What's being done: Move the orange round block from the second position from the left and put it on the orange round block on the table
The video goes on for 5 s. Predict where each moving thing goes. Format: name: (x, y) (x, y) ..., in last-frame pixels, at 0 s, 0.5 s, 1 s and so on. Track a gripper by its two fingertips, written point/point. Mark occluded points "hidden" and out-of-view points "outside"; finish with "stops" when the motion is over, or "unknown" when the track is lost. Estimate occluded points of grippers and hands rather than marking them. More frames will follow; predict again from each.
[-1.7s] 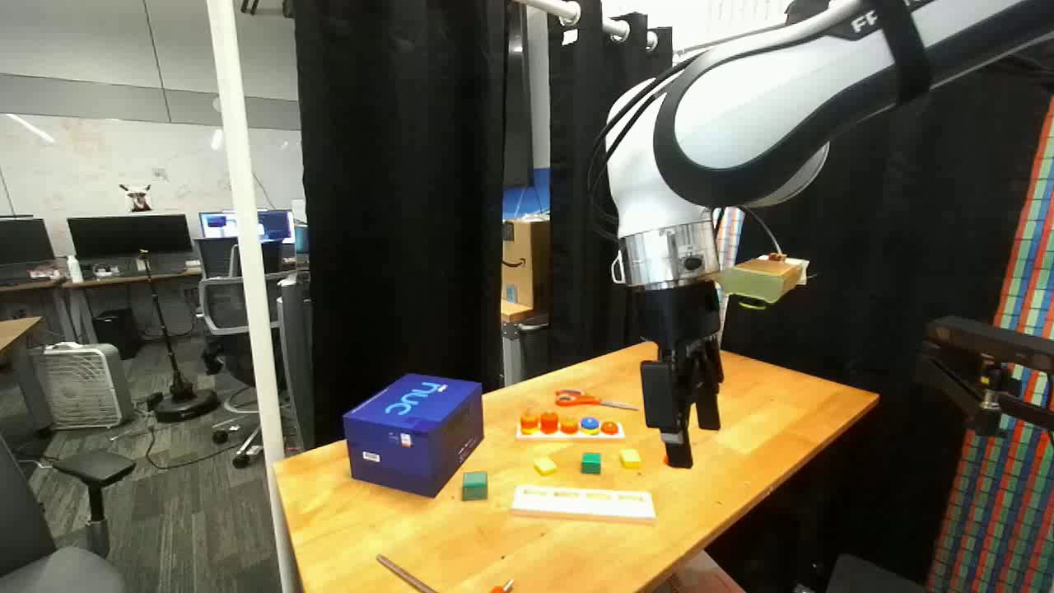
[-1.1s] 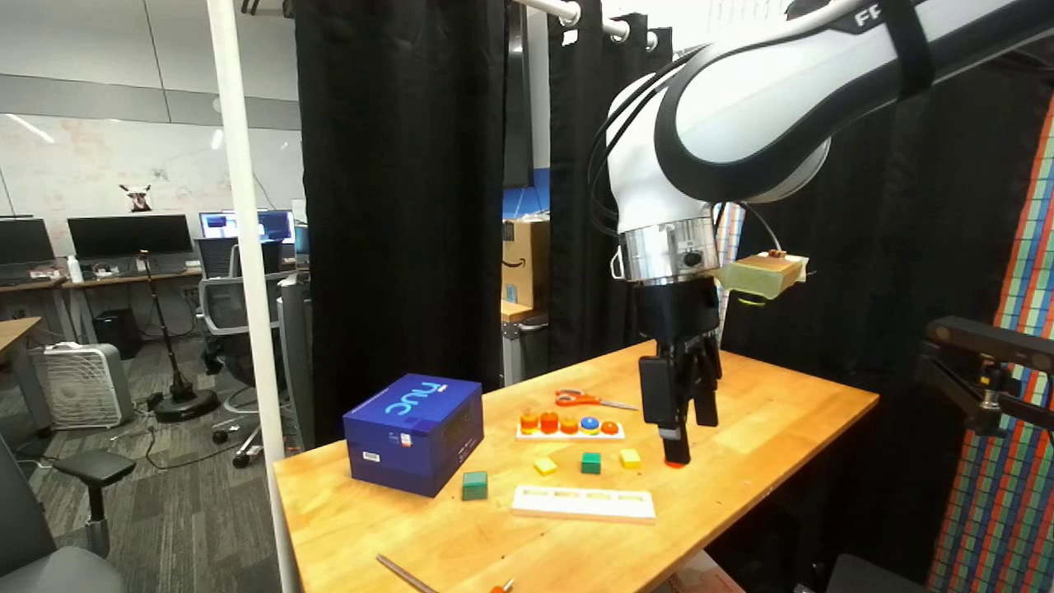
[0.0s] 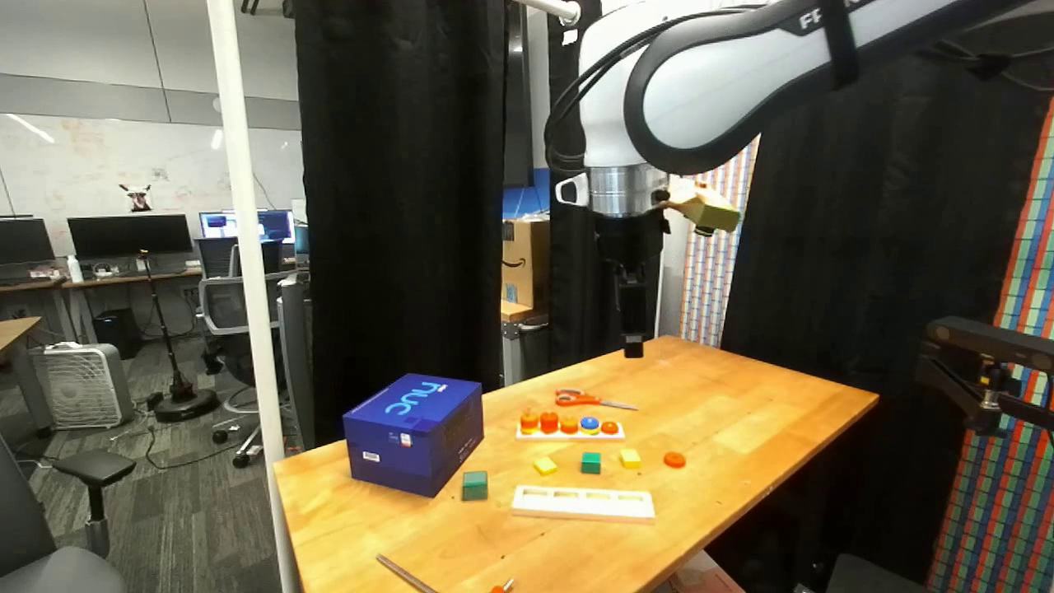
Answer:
gripper: (633, 322)/(637, 356) (550, 332)/(556, 364) (534, 377)/(542, 409) (537, 403)/(550, 432) (547, 414)/(557, 440) (551, 408)/(560, 432) (551, 402)/(559, 425) (549, 403)/(556, 425) (553, 397)/(561, 419) (548, 398)/(556, 419) (544, 408)/(550, 423)

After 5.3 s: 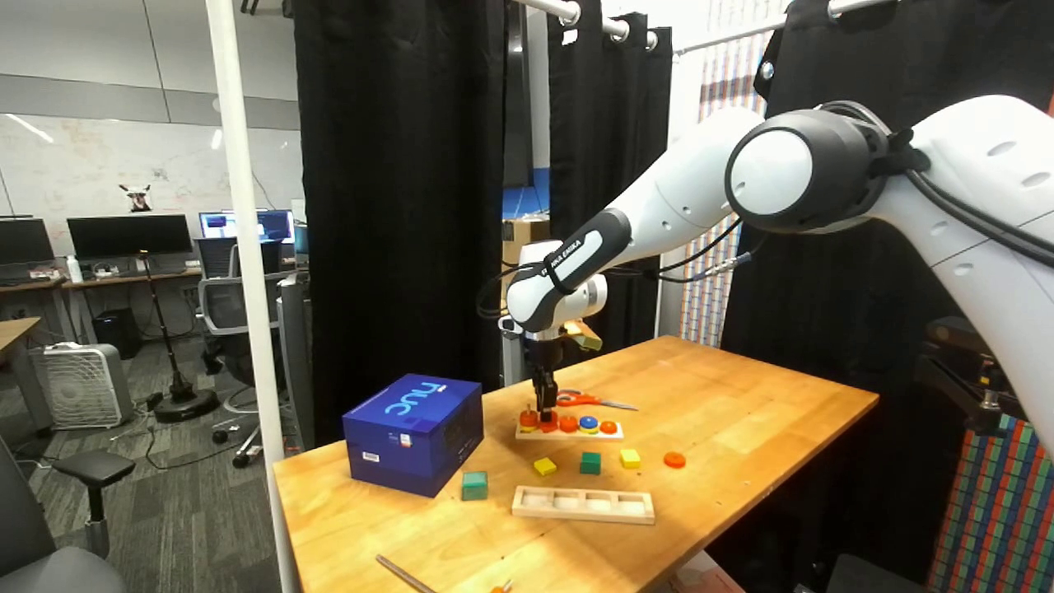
orange round block: (548, 418) (548, 418) (563, 410) (580, 400) (598, 390) (639, 425) (659, 450) (662, 451) stops
gripper: (544, 411)/(548, 420) (545, 411)/(549, 420) (546, 405)/(550, 414) (553, 388)/(557, 397) (594, 385)/(597, 393) (636, 419)/(637, 428) (653, 444)/(655, 454) (660, 444)/(662, 454) (663, 447)/(665, 456) (664, 448)/(666, 458) (669, 446)/(674, 463)

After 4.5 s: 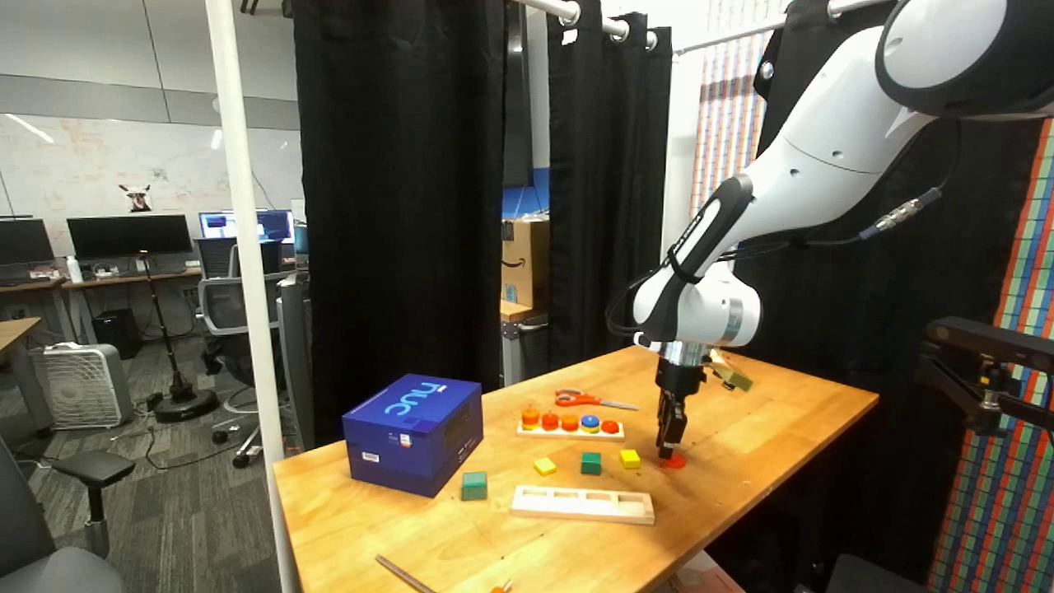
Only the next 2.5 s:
gripper: (663, 448)/(666, 458) (668, 446)/(673, 462) (676, 443)/(683, 466) (716, 436)/(716, 454) (766, 410)/(741, 413) (803, 355)/(774, 359)

